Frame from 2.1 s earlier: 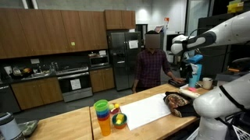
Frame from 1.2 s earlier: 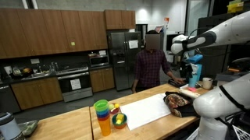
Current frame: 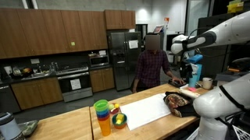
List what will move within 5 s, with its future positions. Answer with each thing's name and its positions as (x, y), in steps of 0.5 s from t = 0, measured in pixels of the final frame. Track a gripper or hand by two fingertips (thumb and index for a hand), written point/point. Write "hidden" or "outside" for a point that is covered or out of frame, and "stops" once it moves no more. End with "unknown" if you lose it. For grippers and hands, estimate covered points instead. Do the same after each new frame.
hand of person in black on the left: outside outside outside outside outside outside outside (43, 101)/(42, 104) (71, 98)/(70, 101) (94, 93)/(92, 96) (123, 82)/(122, 85)
gripper: (191, 79)/(186, 83) (191, 79)/(186, 83) (191, 79)/(186, 83) (191, 79)/(186, 83) (191, 79)/(186, 83) (191, 79)/(186, 83) (191, 79)/(186, 83) (192, 79)/(187, 84) (203, 85)/(196, 90) (203, 84)/(196, 89) (201, 85)/(192, 91)

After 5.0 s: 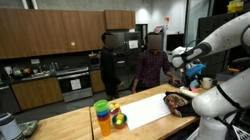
hand of person in plaid shirt on the right: (173, 82)/(180, 83) (175, 82)/(181, 83) (175, 83)/(181, 83) (176, 83)/(182, 84) (173, 82)/(178, 82) (167, 79)/(170, 78) (164, 77)/(166, 78) outside outside outside outside
gripper: (201, 85)/(192, 91) (202, 87)/(191, 92) (198, 80)/(189, 85) (195, 79)/(186, 83) (183, 76)/(177, 81) (178, 77)/(172, 82) (169, 84)/(164, 87) (165, 92)/(161, 93) (174, 93)/(171, 96) (173, 93)/(169, 97) (180, 96)/(175, 100)

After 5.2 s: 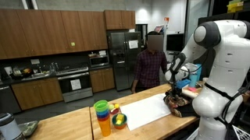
gripper: (180, 97)/(175, 100) (177, 99)/(175, 100) (178, 99)/(174, 100) (178, 99)/(174, 100) (178, 99)/(174, 100) (178, 99)/(174, 100) (178, 99)/(174, 100) (178, 98)/(174, 100) (177, 98)/(170, 101) (175, 99)/(168, 102) (177, 98)/(171, 102)

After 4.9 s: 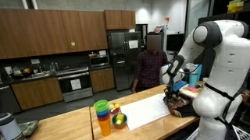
black printed T-shirt: (180, 105) (180, 105) (180, 105) (180, 105) (180, 105) (180, 105) (180, 105) (181, 104) (181, 103) (182, 99) (181, 92)
gripper: (176, 98)/(169, 102) (182, 94)/(178, 100) (169, 94)/(165, 98) (171, 95)/(166, 99) (175, 98)/(168, 101) (178, 94)/(172, 99) (177, 94)/(171, 98) (175, 96)/(172, 98) (173, 97)/(172, 97) (175, 88)/(175, 88) (179, 68)/(178, 68)

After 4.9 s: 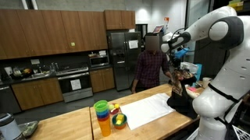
black printed T-shirt: (182, 93) (177, 89) (175, 93) (174, 96) (175, 92) (175, 79) (176, 67) (176, 66) (174, 66) (169, 65) (170, 65)
gripper: (178, 73)/(178, 73) (176, 64)/(175, 65) (173, 69)/(172, 69) (171, 77)/(171, 77) (175, 72)/(174, 72) (178, 56)/(177, 57) (180, 41)/(179, 41) (179, 41)/(179, 42) (176, 41)/(175, 42) (172, 40)/(172, 40) (172, 40)/(172, 40)

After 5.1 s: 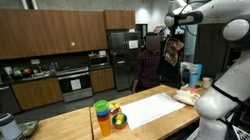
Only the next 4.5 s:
black printed T-shirt: (170, 65) (170, 65) (168, 71) (167, 76) (172, 76) (182, 64) (192, 61) (194, 75) (192, 88) (191, 90)
hand of person in plaid shirt on the right: (177, 83)/(182, 84) (177, 83)/(182, 84) (177, 83)/(181, 84) (177, 83)/(181, 84) outside (174, 84)/(181, 84) (174, 84)/(181, 84) (172, 84)/(180, 85) stops
gripper: (172, 40)/(172, 40) (172, 40)/(172, 40) (169, 44)/(169, 44) (168, 52)/(168, 52) (173, 54)/(173, 54) (184, 39)/(184, 40) (192, 35)/(192, 35) (198, 44)/(198, 44) (198, 44)/(198, 47) (198, 44)/(198, 47)

